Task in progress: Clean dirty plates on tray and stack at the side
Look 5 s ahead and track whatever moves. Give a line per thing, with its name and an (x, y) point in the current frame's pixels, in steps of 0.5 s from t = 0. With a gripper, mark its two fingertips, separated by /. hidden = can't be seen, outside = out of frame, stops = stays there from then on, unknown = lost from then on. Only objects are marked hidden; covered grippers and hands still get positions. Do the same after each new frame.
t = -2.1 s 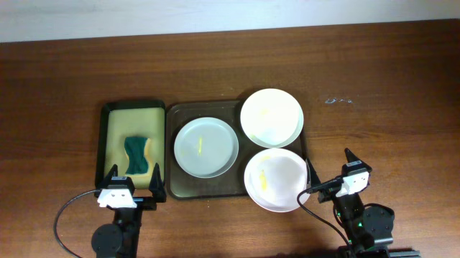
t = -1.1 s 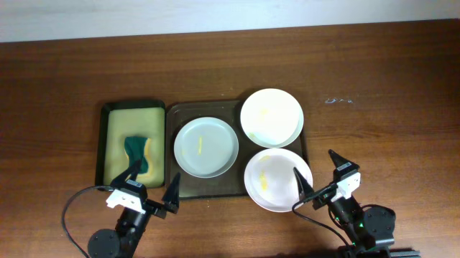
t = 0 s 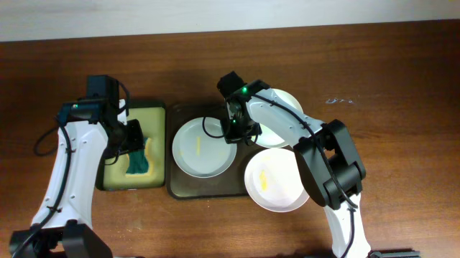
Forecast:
green and yellow sponge: (139, 156) (139, 157) (129, 139) (115, 98) (154, 129) (188, 145) (200, 146) (175, 142) (135, 142) (136, 151) hidden
pale blue plate: (204, 147) (203, 147) (203, 147) (203, 147) (202, 147) (201, 147) (203, 148) (202, 151) (207, 138) (205, 110) (253, 92)
robot's left gripper: (123, 148)/(140, 144) (130, 163)/(145, 158) (133, 144)/(133, 144) (102, 96)/(102, 96) (168, 120)/(168, 120) (192, 139)/(192, 139) (195, 137)/(195, 137) (197, 127)/(197, 127) (127, 142)/(127, 142) (135, 147)/(135, 147) (136, 150)/(136, 150)
robot's right gripper: (234, 141)/(234, 141) (233, 140)/(233, 140) (233, 140)/(233, 140) (232, 139)/(232, 139) (232, 139)/(233, 139) (233, 136)/(233, 136) (231, 141)/(231, 141) (229, 145)/(229, 145) (225, 146)/(229, 145) (226, 95)/(226, 95) (227, 93)/(227, 93)

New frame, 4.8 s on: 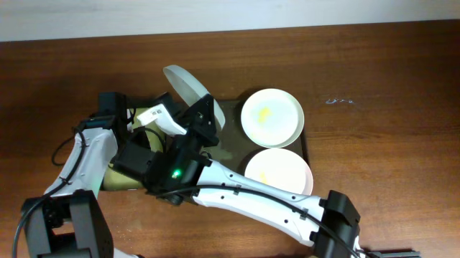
green and yellow sponge: hidden (137, 154) (138, 154) (139, 153) (142, 151) (159, 136) (183, 132) (199, 132) (187, 114) (160, 120) (145, 149)
pale blue plate: (194, 97) (320, 85) (372, 122) stops
cream white plate: (272, 118) (272, 118) (272, 118) (272, 119) (267, 123) (237, 133) (218, 140) (217, 140) (219, 139) stops
pale pink plate: (278, 180) (278, 180) (278, 180) (278, 181) (279, 186) (280, 196) (281, 202) stops
robot's left gripper: (136, 150)/(136, 150) (136, 150)/(136, 150) (136, 150)/(136, 150) (138, 149)/(138, 149) (138, 150)/(138, 150) (138, 149)/(138, 149) (198, 123)/(198, 123) (206, 134)/(206, 134) (239, 144)/(239, 144) (140, 123)/(140, 123) (152, 144)/(152, 144)
robot's right gripper: (210, 97)/(210, 96) (321, 87)/(321, 87) (376, 120)/(394, 135) (286, 132)/(295, 134) (289, 126)/(300, 129) (263, 131)/(264, 131) (247, 139)/(247, 139) (247, 142)/(247, 142) (252, 141)/(252, 141) (239, 138)/(257, 140) (244, 137)/(258, 138)

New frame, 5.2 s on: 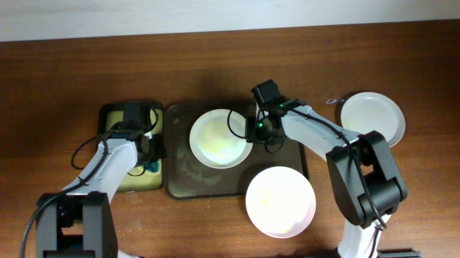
green and yellow sponge: (149, 156) (137, 150) (138, 155) (138, 156) (138, 156) (138, 156) (139, 156) (139, 156) (157, 144) (217, 117) (228, 134)
cream white plate: (221, 138) (218, 140) (215, 107) (270, 97) (364, 102) (376, 116) (374, 120) stops
pale pink plate: (281, 202) (281, 202) (281, 202) (281, 202) (281, 202) (281, 202) (281, 202) (267, 176) (253, 149) (251, 148) (247, 146)
robot's left gripper: (152, 152)/(152, 152) (134, 143)/(134, 143) (134, 151)/(134, 151) (134, 151)/(134, 151) (133, 152)/(133, 152) (134, 151)/(134, 151) (135, 151)/(135, 151) (135, 151)/(135, 151) (146, 146)/(146, 146) (234, 116)/(234, 116) (231, 129)/(231, 129)
robot's right gripper: (246, 136)/(257, 137) (249, 136)/(250, 136) (238, 86)/(238, 86) (239, 93)/(239, 93) (400, 110)/(400, 110) (361, 133)/(377, 146) (309, 186)/(325, 193) (308, 171)/(308, 171) (280, 148)/(286, 148) (280, 146)/(281, 146) (270, 142)/(278, 143)

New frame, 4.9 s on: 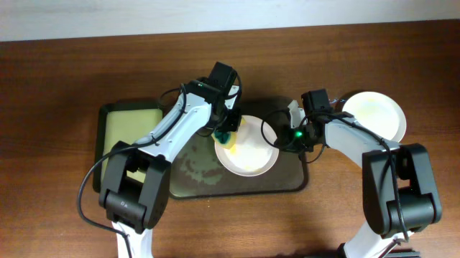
green and yellow sponge: (227, 133) (230, 140) (236, 149) (232, 139) (161, 145) (143, 149) (139, 151) stops
pale pink plate: (247, 145) (247, 149) (248, 151) (246, 145) (246, 143) (242, 95) (232, 86) (273, 80) (355, 110) (374, 118) (374, 118)
robot's left gripper: (232, 126)/(232, 126) (233, 136)/(233, 136) (236, 141)/(236, 141) (251, 163)/(251, 163) (144, 141)/(144, 141) (140, 144)/(140, 144) (136, 144)/(136, 144) (116, 151)/(148, 144) (116, 151)/(148, 144) (119, 139)/(151, 130) (124, 136)/(155, 126)
robot's right gripper: (275, 145)/(276, 145) (271, 140)/(277, 141) (274, 142)/(274, 142) (274, 142)/(274, 142) (266, 140)/(277, 141) (278, 86)/(278, 86) (243, 83)/(243, 82) (267, 78)/(267, 78) (421, 123)/(425, 128) (320, 103)/(351, 109) (311, 85)/(354, 73)

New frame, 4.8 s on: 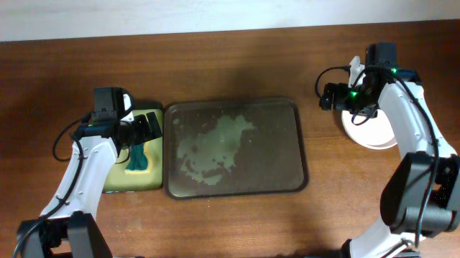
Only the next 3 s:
robot's left gripper: (123, 135)/(155, 125) (124, 135)/(155, 125) (124, 135)/(155, 125) (122, 134)/(154, 123) (84, 158)/(129, 156) (114, 167)/(151, 164) (115, 167)/(152, 164)
robot's right gripper: (320, 103)/(350, 109) (405, 166)/outside (320, 154)/(358, 150) stops

